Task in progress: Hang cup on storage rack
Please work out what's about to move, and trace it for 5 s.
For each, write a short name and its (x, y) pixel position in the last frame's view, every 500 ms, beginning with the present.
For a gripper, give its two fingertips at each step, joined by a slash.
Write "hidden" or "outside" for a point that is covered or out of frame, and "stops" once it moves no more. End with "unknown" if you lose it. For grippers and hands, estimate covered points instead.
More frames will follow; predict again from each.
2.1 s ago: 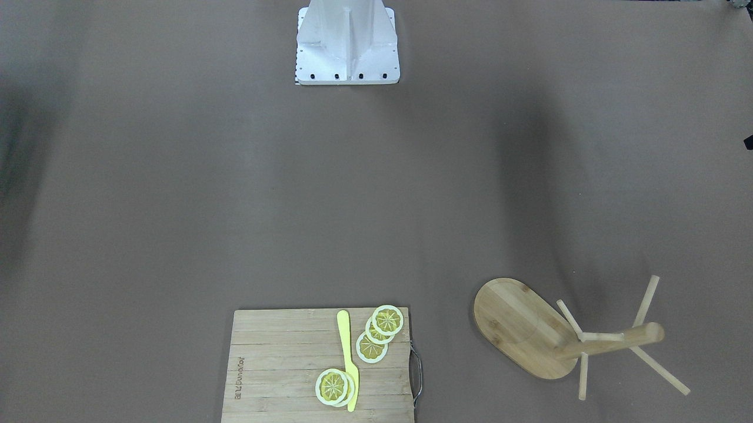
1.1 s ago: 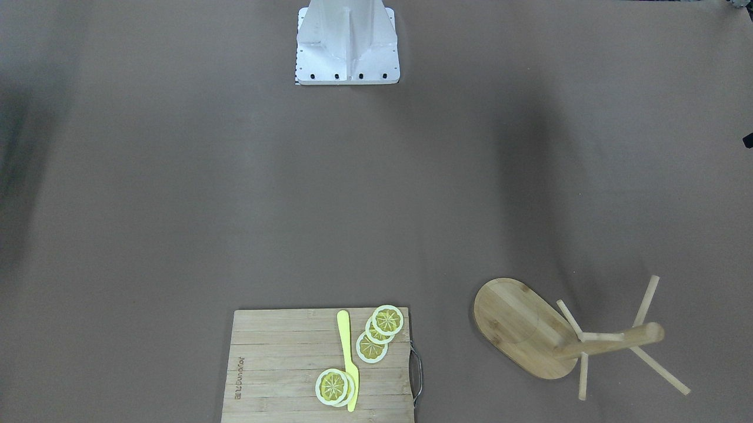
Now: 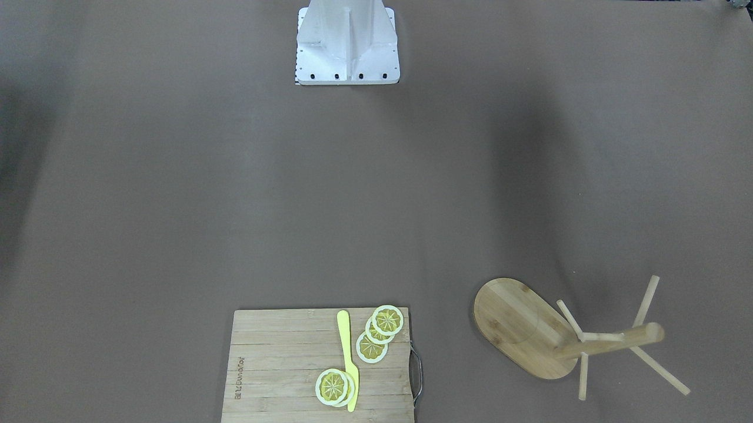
robot's left gripper: outside outside outside outside/(752, 140) stops

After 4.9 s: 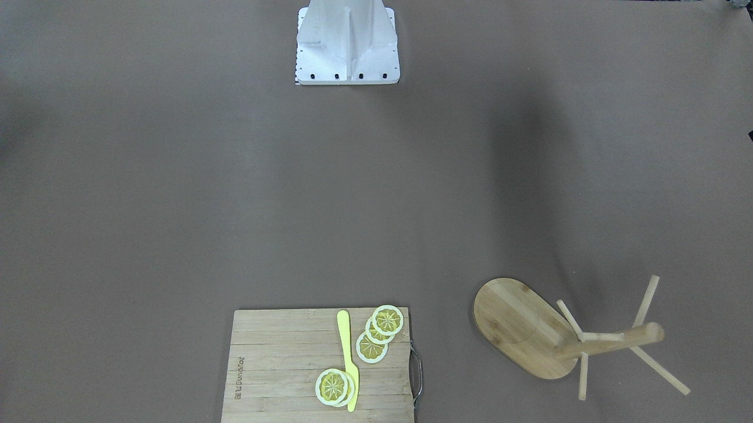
blue mug: hidden hidden hidden hidden hidden hidden hidden hidden (69, 214) (157, 197) (227, 182)
robot's right gripper: outside outside outside outside outside outside outside outside (6, 214)/(3, 214) (115, 196)/(112, 196) (201, 180)/(199, 180)

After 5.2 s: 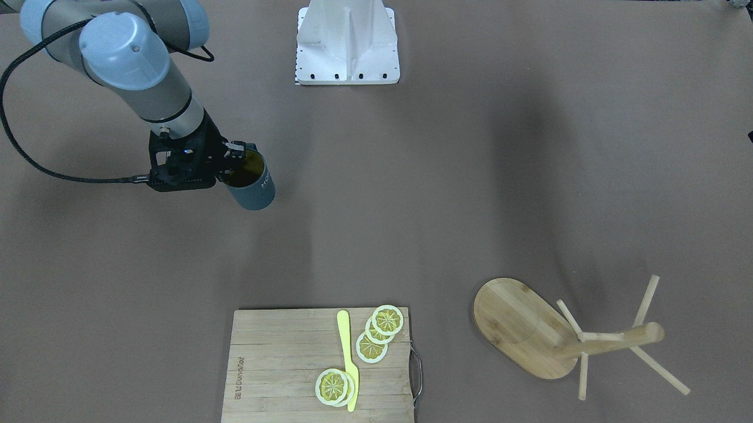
blue mug: (248, 177) (279, 177) (309, 177) (339, 177) (346, 177) (350, 176) stops
robot's left gripper: outside/(751, 140) outside/(751, 140) outside/(752, 140) outside/(752, 140) outside/(752, 140) outside/(751, 140) outside/(740, 145) (709, 164)/(673, 151) (616, 164)/(583, 135) (510, 174)/(478, 138) (428, 169)/(400, 137)
robot's right gripper: (220, 175)/(218, 175) (268, 171)/(265, 171) (293, 172)/(291, 171) (319, 165)/(317, 164) (333, 161)/(332, 160) (339, 161)/(332, 156) (337, 174)/(306, 153) (232, 180)/(198, 157) (138, 201)/(99, 182) (67, 228)/(23, 212) (31, 241)/outside

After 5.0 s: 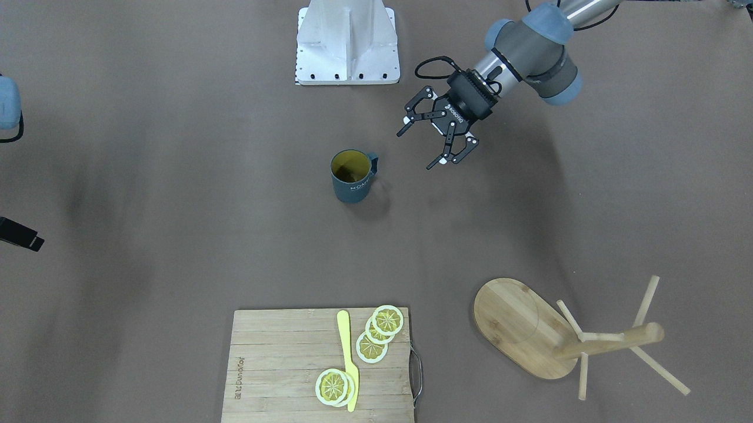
blue mug: (352, 176) (352, 176) (352, 176) (351, 176) (349, 171) (347, 161) (394, 184) (464, 221) (504, 247) (509, 261) (515, 275)
robot's left gripper: (426, 168)/(398, 137) (398, 157)/(372, 131) (383, 166)/(357, 141) (378, 166)/(357, 146) (366, 158)/(359, 151) (360, 144)/(354, 138) (384, 152)/(377, 144) (467, 192)/(460, 185) (535, 218)/(531, 213) (531, 229)/(529, 227) (531, 245)/(533, 245)
robot's right gripper: (28, 242)/outside outside outside outside outside outside outside outside outside stops

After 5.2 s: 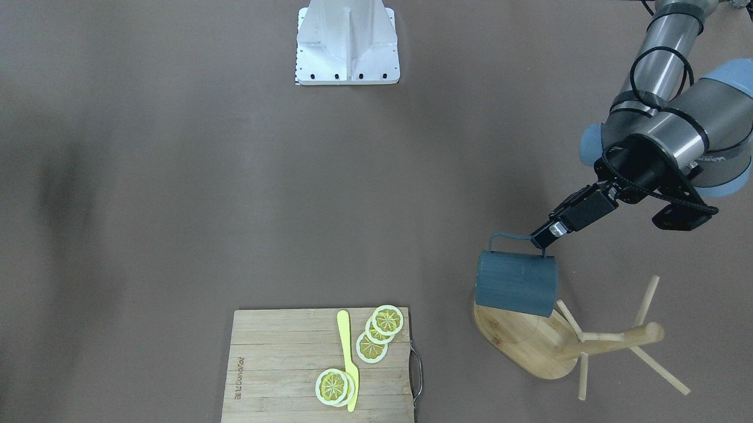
blue mug: (516, 280) (520, 288) (523, 296) (527, 304) (557, 314) (555, 318) (548, 322) (557, 327) (565, 332) (571, 334) (573, 327)
robot's left gripper: (538, 248)/(542, 249) (569, 261)/(579, 263) (557, 271)/(567, 273) (538, 265)/(548, 268) (570, 275)/(582, 277) (563, 278)/(575, 280) (557, 280)/(570, 282) (566, 290)/(580, 292) (571, 295)/(585, 297) (580, 289)/(593, 291) (580, 281)/(592, 283)

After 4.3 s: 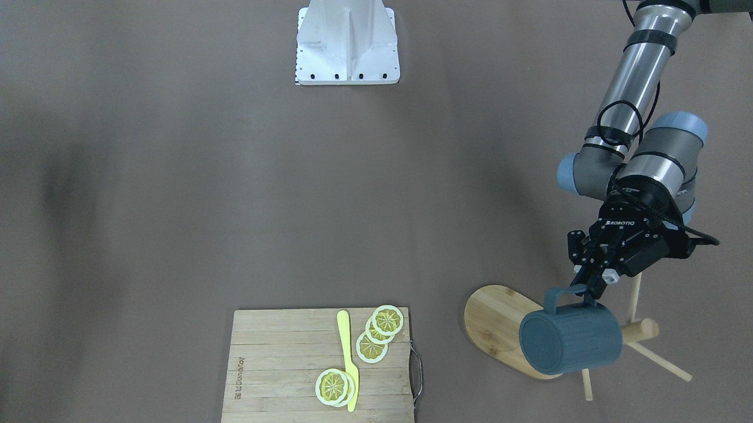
blue mug: (571, 336) (572, 330) (574, 323) (575, 317) (575, 326) (575, 337) (574, 346) (572, 343) stops
robot's left gripper: (577, 293)/(590, 295) (582, 283)/(594, 285) (580, 279)/(592, 281) (585, 279)/(597, 282) (584, 280)/(596, 282) (581, 280)/(591, 282) (573, 278)/(595, 283) (588, 273)/(615, 279) (651, 251)/(682, 256) (681, 239)/(711, 236) (720, 244)/(730, 234)

